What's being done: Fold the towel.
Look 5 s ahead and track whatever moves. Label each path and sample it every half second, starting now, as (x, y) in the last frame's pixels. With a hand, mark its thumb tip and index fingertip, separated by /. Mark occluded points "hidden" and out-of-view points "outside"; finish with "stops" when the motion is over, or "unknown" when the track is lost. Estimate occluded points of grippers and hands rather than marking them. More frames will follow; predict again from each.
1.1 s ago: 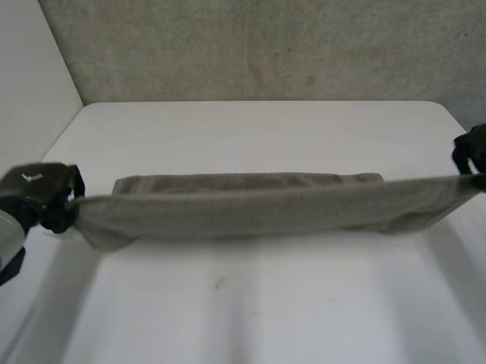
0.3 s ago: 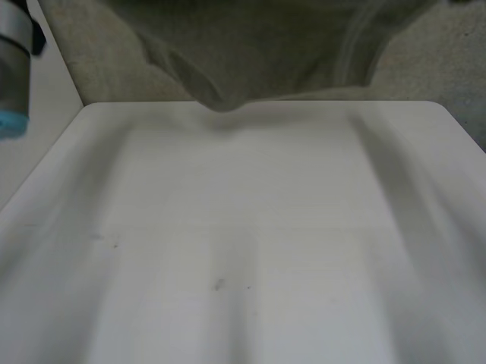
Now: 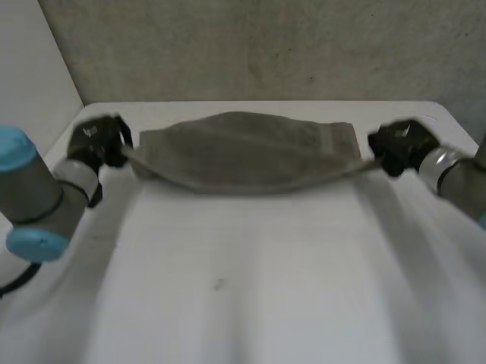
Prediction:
grey towel: (247, 154) (257, 201) (275, 220) (272, 199) (269, 206) (269, 206) (297, 209) (325, 213) (274, 214) stops
left robot hand: (125, 158)/(129, 148) (88, 224)/(95, 213) (116, 215)/(124, 202) (141, 180)/(147, 164) (142, 191)/(158, 139) (134, 180)/(142, 105) (134, 182)/(139, 105) (133, 184)/(136, 104) (137, 125)/(140, 31) (144, 146)/(150, 59) (153, 154)/(161, 68)
right robot hand: (384, 168)/(377, 156) (450, 214)/(440, 203) (450, 199)/(439, 187) (406, 168)/(398, 154) (399, 159)/(380, 108) (429, 185)/(414, 124) outside outside (257, 182)/(246, 167) (232, 217)/(210, 184) (358, 240)/(345, 221)

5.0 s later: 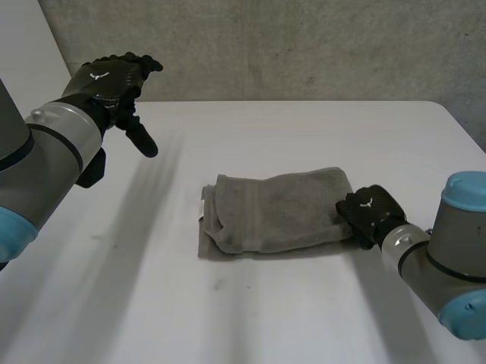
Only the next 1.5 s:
grey towel: (275, 213) (248, 210) (248, 218) (248, 218)
left robot hand: (153, 154)/(161, 68) (158, 157)/(166, 72) (179, 179)/(187, 100) (219, 247)/(229, 184)
right robot hand: (358, 240)/(345, 221) (234, 222)/(219, 192) (276, 197)/(254, 123) (286, 243)/(267, 184)

